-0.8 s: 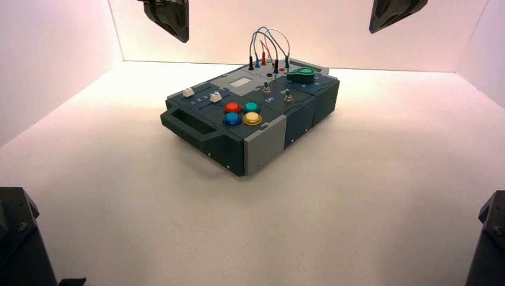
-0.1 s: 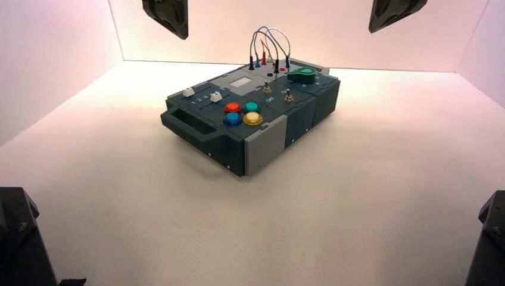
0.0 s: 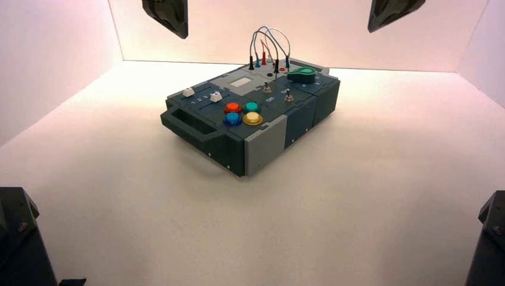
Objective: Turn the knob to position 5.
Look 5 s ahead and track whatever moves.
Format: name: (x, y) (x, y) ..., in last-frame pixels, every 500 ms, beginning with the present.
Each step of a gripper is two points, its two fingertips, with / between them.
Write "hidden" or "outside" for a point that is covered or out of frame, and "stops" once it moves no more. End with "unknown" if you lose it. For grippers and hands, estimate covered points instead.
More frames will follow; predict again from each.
robot's left gripper: (188, 28)/(188, 28) (186, 24)/(186, 24) (191, 23)/(191, 23) outside outside outside stops
robot's right gripper: (381, 16)/(381, 16) outside (337, 21)/(338, 21) (318, 39)/(318, 38) (295, 46)/(295, 46) (287, 60)/(287, 60) (287, 61)/(287, 61) (283, 46)/(283, 46) (286, 58)/(286, 58) (290, 67)/(290, 67) (293, 69)/(293, 69)

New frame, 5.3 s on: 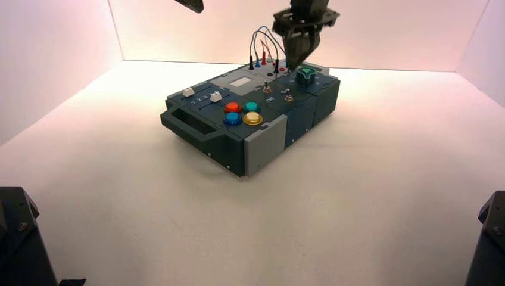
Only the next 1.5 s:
robot's left gripper: (204, 0)/(204, 0) outside (206, 11)/(206, 11) (206, 12)/(206, 12)
robot's right gripper: (292, 61)/(292, 60) (299, 44)/(299, 44) (316, 44)/(316, 44) (324, 54)/(324, 54)

